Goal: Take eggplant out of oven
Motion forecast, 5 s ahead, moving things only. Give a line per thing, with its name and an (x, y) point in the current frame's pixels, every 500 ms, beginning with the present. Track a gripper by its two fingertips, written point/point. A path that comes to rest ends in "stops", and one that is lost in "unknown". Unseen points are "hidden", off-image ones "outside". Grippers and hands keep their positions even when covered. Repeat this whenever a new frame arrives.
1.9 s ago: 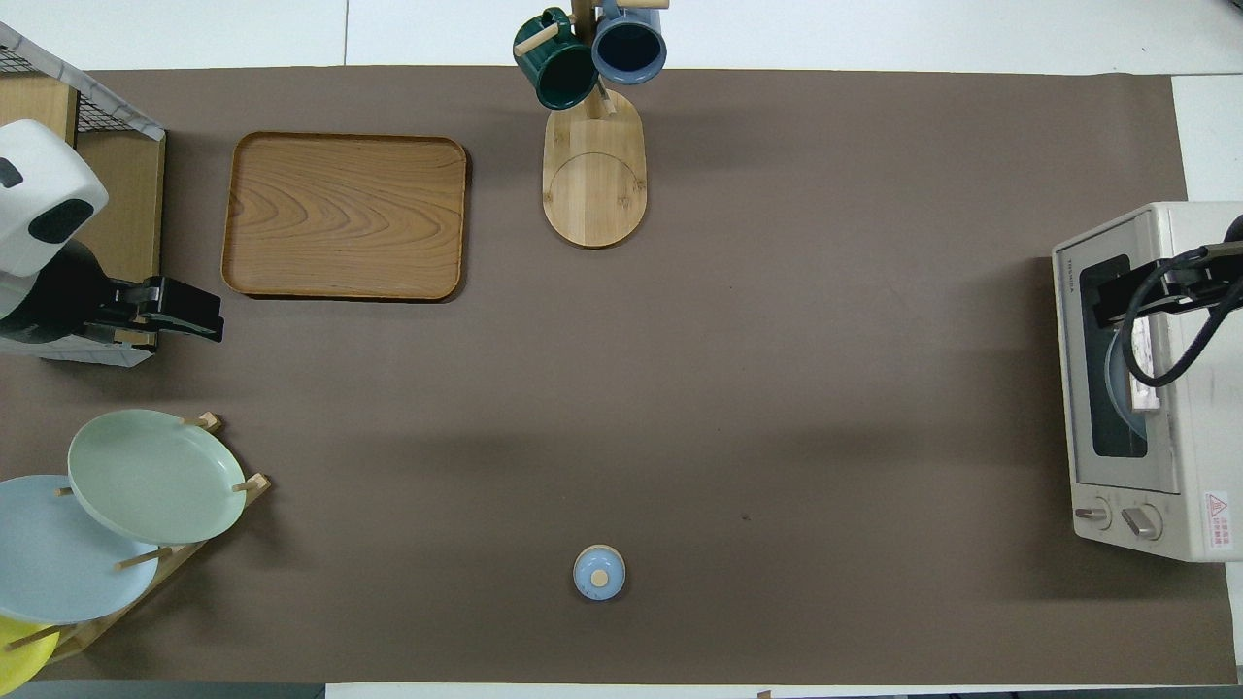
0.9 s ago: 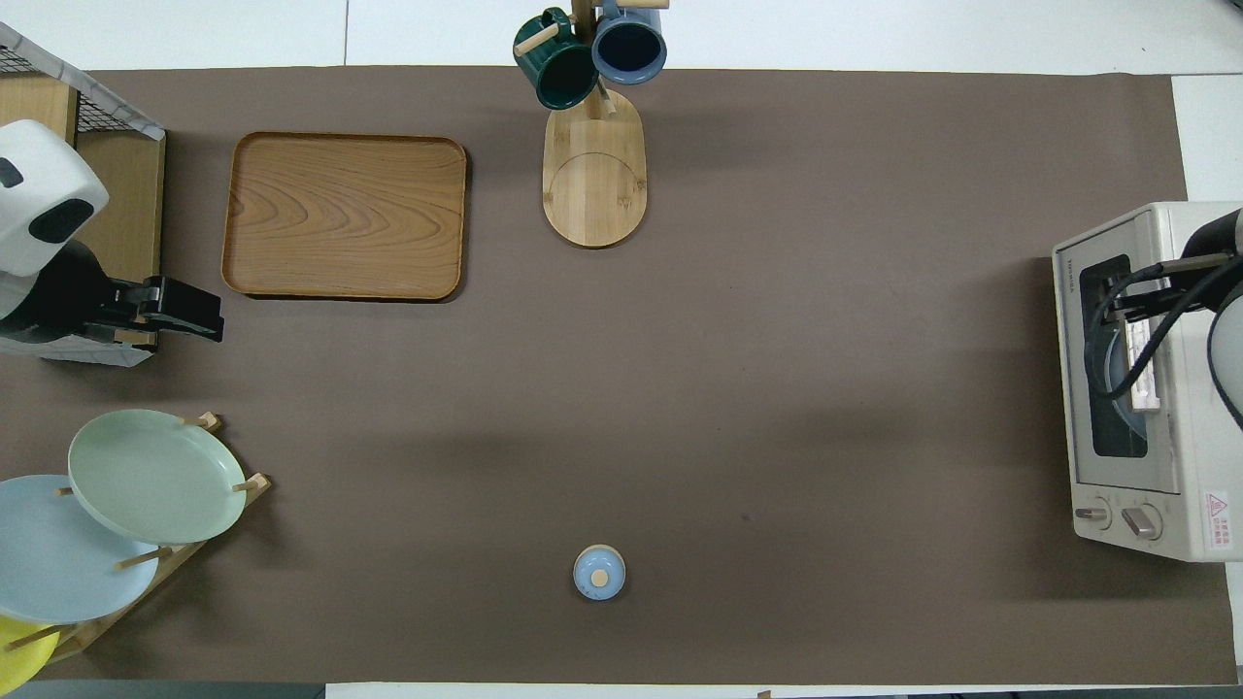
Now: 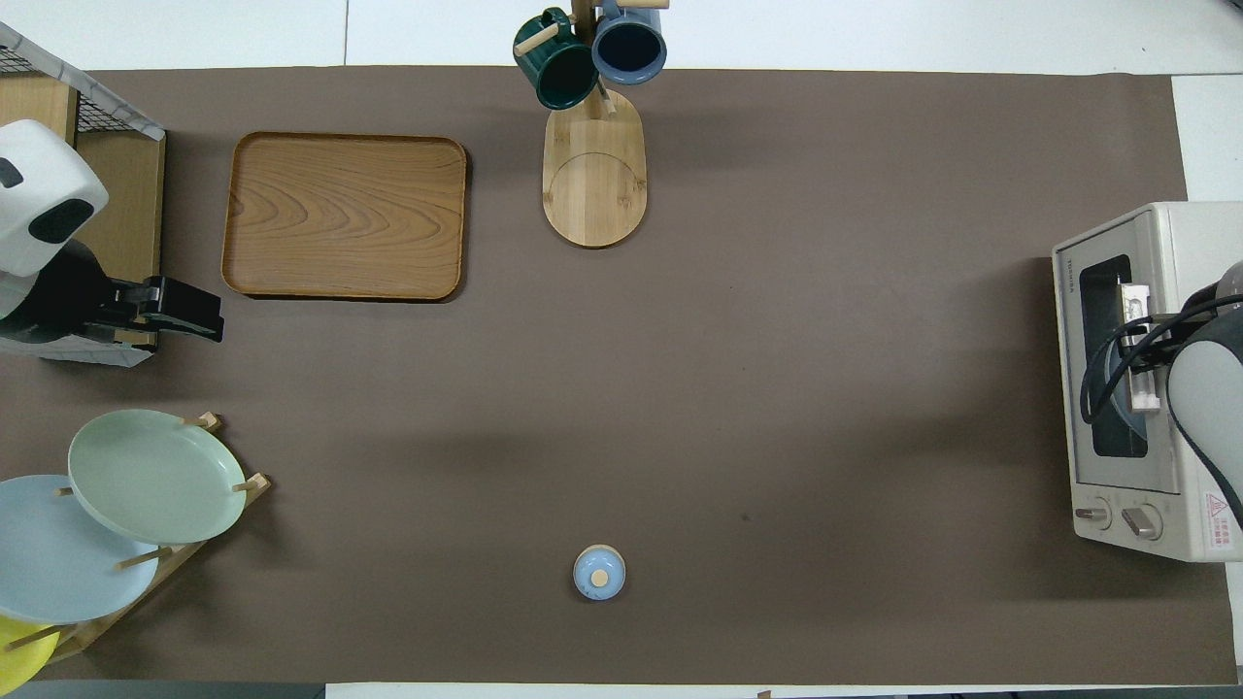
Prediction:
oven door with glass window: (1117, 353) (1102, 353) (1044, 358) (1009, 363) stops
light blue plate: (1177, 373) hidden hidden (1177, 373) (1177, 373) hidden hidden (1097, 365) hidden (763, 379) (686, 391)
dark purple eggplant: hidden hidden hidden hidden hidden hidden hidden hidden hidden (761, 371) (687, 385)
robot's left gripper: (211, 326)/(110, 329) (211, 326)/(110, 329) (211, 326)/(110, 329) (211, 326)/(110, 329) (211, 326)/(110, 329) (213, 327)/(112, 329) (215, 327)/(114, 329) (216, 308)/(115, 310) (234, 295)/(138, 298) (228, 281)/(136, 287) (207, 268)/(116, 279)
robot's right gripper: (1141, 361)/(1140, 361) (1108, 360)/(1107, 360) (976, 353)/(975, 353) (928, 356)/(928, 356) (915, 347)/(910, 347) (1066, 345)/(997, 348) (1056, 353)/(992, 357) (1026, 368)/(1005, 369) (942, 364)/(941, 365) (767, 390)/(766, 391) (586, 391)/(585, 391)

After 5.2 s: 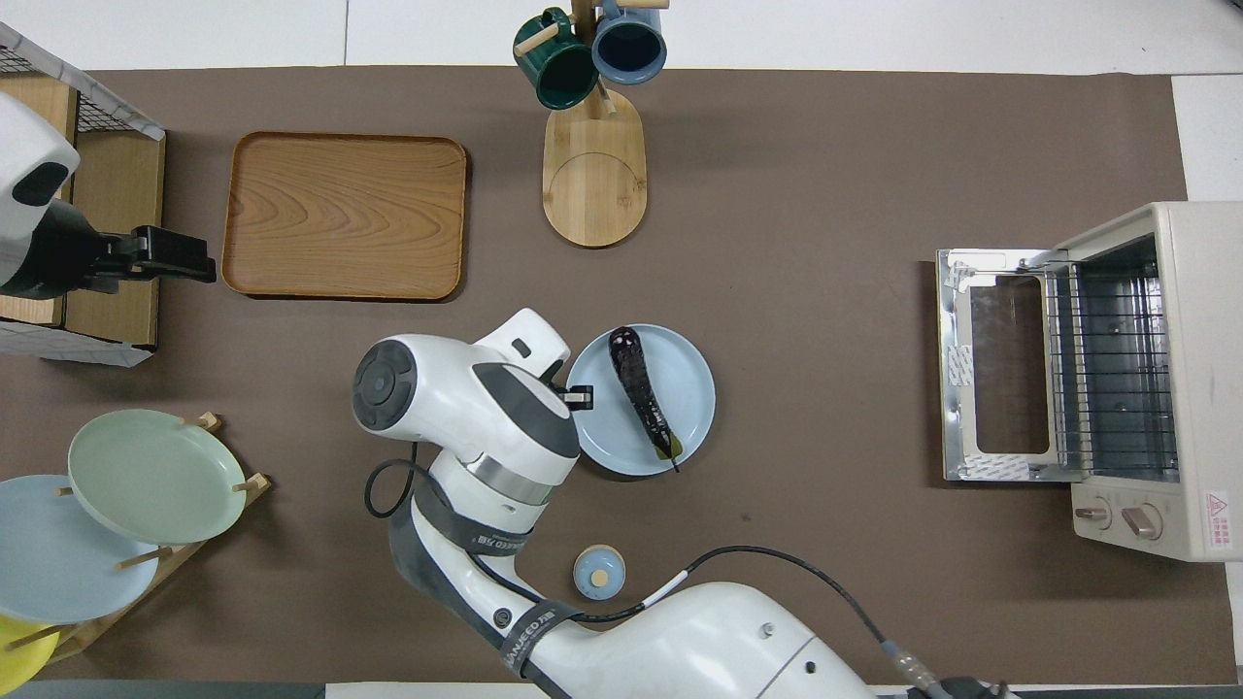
oven door with glass window: (1006, 363) (1006, 363) (1006, 363) (1006, 363) (1006, 363) (1006, 363) (1016, 362) (1061, 355) (1099, 353) (1117, 353) (1117, 353)
light blue plate: (639, 398) (610, 410) stops
dark purple eggplant: (643, 394) (581, 429) (581, 429) (581, 429) (581, 429) (581, 429) (582, 429) (587, 428) (481, 351) (366, 262) (323, 213)
robot's left gripper: (204, 268)/(113, 279) (205, 267)/(115, 278) (254, 259)/(169, 274) (521, 288)/(441, 299) (610, 373)/(539, 377) (616, 392)/(549, 397) (623, 403)/(560, 407) (607, 407)/(581, 409) (539, 337)/(511, 341) (344, 223)/(316, 228) (339, 187)/(314, 192)
robot's right gripper: (559, 412)/(558, 412) (557, 380)/(531, 379) (684, 356)/(684, 356) (904, 368)/(903, 368) (921, 371)/(920, 371) (920, 371)/(919, 371) (936, 369)/(935, 369) (1054, 354)/(1053, 354) (1163, 328)/(1162, 329) (1175, 321)/(1123, 330) (1210, 318)/(1102, 335)

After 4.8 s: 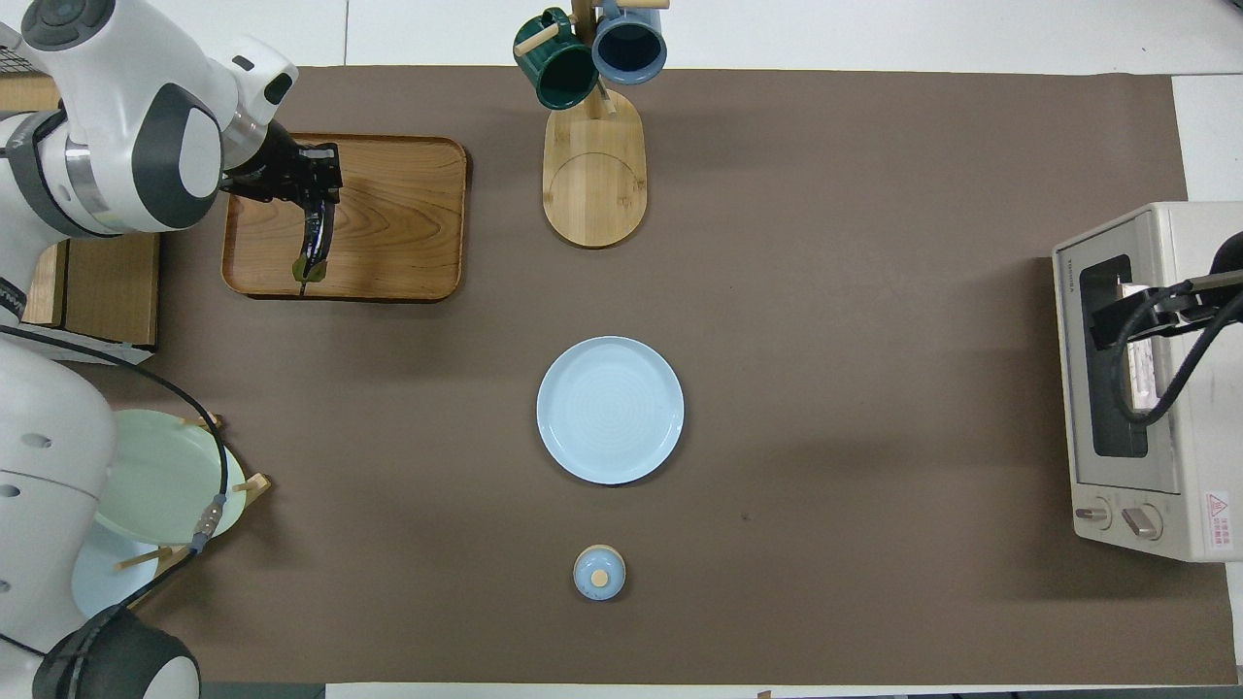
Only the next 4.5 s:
robot's left gripper: (333, 194)/(308, 200) (345, 186)/(321, 191) (349, 181)/(296, 193) (253, 153)/(173, 173) (165, 228)/(66, 250) (196, 328)/(98, 345) (207, 336)/(107, 348) (202, 336)/(101, 348) (176, 344)/(69, 356) (173, 339)/(67, 353)

